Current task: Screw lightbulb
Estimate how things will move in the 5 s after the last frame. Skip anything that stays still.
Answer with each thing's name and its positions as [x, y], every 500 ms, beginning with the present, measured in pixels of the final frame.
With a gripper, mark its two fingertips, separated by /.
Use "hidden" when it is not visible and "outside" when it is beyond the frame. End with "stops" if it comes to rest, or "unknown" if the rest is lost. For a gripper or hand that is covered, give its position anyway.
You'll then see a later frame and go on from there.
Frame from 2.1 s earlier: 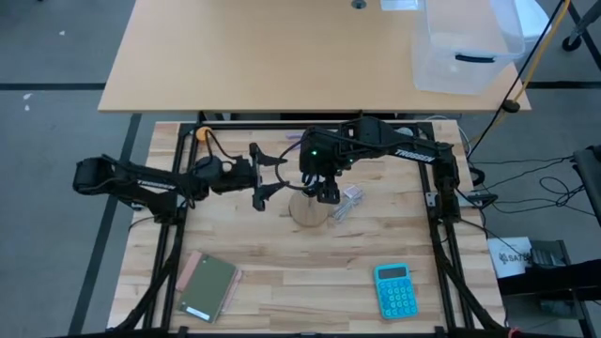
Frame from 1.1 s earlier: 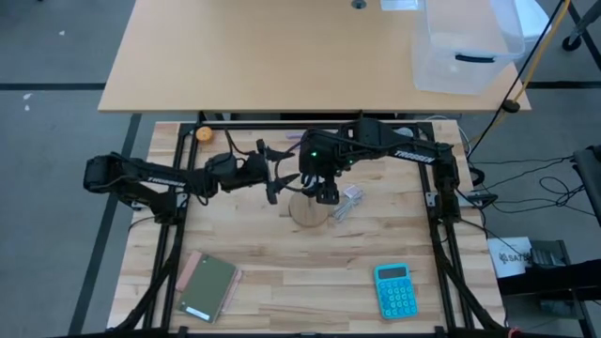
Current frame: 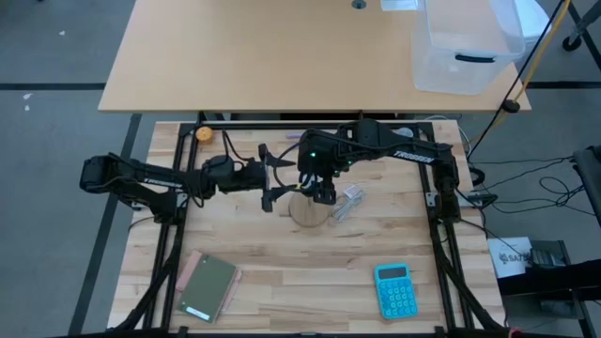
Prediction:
robot's left gripper: [297, 165]/[298, 186] [305, 166]/[306, 188] [304, 162]/[306, 182] stops
robot's right gripper: [312, 191]/[312, 173] [311, 190]/[312, 172] [312, 190]/[314, 172] [311, 190]/[316, 173] [310, 189]/[315, 173] [307, 189]/[312, 168] [305, 187]/[310, 165] [304, 184]/[309, 161] [303, 181]/[309, 158] [297, 179]/[303, 156] [317, 139]/[324, 120]

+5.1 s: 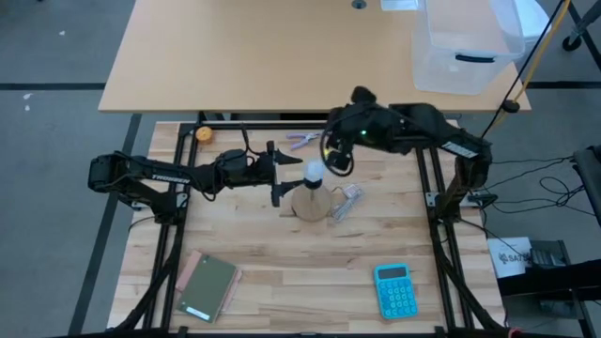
robot's left gripper: [303, 159]/[305, 179] [302, 159]/[305, 179] [296, 157]/[298, 174] [297, 167]/[297, 167] [305, 182]/[305, 182] [305, 172]/[305, 172] [305, 171]/[305, 171] [304, 164]/[304, 164] [303, 161]/[303, 161] [299, 159]/[299, 159] [304, 174]/[304, 174]
robot's right gripper: [324, 132]/[329, 121] [329, 139]/[329, 139] [341, 147]/[341, 147] [333, 158]/[333, 158] [325, 162]/[325, 162] [324, 161]/[324, 161] [324, 164]/[324, 164] [324, 169]/[324, 169] [323, 177]/[323, 177] [324, 177]/[324, 177] [327, 160]/[327, 160]

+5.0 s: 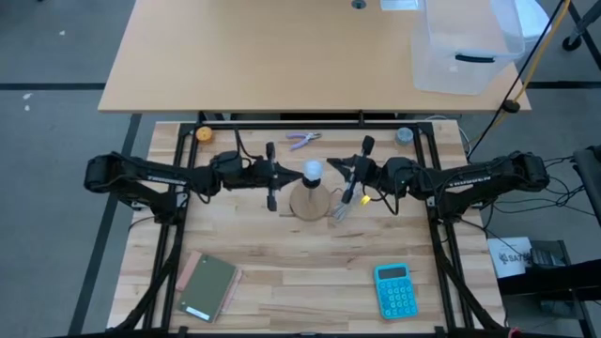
robot's left gripper: [304, 174]/[304, 174] [304, 173]/[304, 173] [304, 173]/[304, 173] [304, 172]/[304, 172] [302, 163]/[302, 163] [298, 155]/[298, 155] [300, 172]/[300, 172] [302, 170]/[302, 170] [300, 161]/[300, 161] [297, 153]/[297, 153] [297, 167]/[297, 167]
robot's right gripper: [327, 160]/[327, 160] [327, 157]/[327, 157] [324, 156]/[324, 156] [323, 163]/[323, 163] [321, 173]/[321, 173] [322, 181]/[322, 181] [324, 157]/[324, 157] [320, 159]/[320, 159] [319, 166]/[319, 166] [318, 177]/[318, 177] [322, 164]/[322, 164]

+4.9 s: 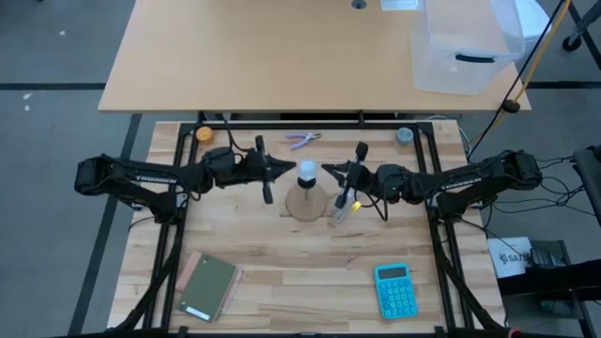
robot's right gripper: [322, 165]/[322, 165] [321, 166]/[321, 166] [319, 175]/[319, 175] [322, 170]/[322, 170] [321, 166]/[321, 166] [314, 178]/[314, 178] [319, 169]/[319, 169] [324, 151]/[324, 151] stops

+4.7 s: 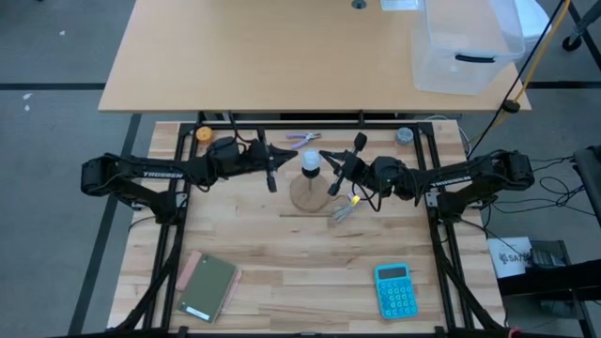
robot's left gripper: [297, 152]/[297, 152] [299, 152]/[299, 152] [305, 150]/[305, 150] [306, 139]/[306, 139] [298, 150]/[298, 150] [302, 154]/[302, 154] [302, 149]/[302, 149] [295, 148]/[295, 148] [303, 166]/[303, 166] [303, 164]/[303, 164] [300, 156]/[300, 156]
robot's right gripper: [320, 152]/[320, 152] [320, 152]/[320, 152] [319, 157]/[319, 157] [321, 160]/[321, 160] [324, 155]/[324, 155] [323, 156]/[323, 156] [320, 164]/[320, 164] [325, 163]/[325, 163] [323, 151]/[323, 151] [320, 152]/[320, 152] [319, 160]/[319, 160]

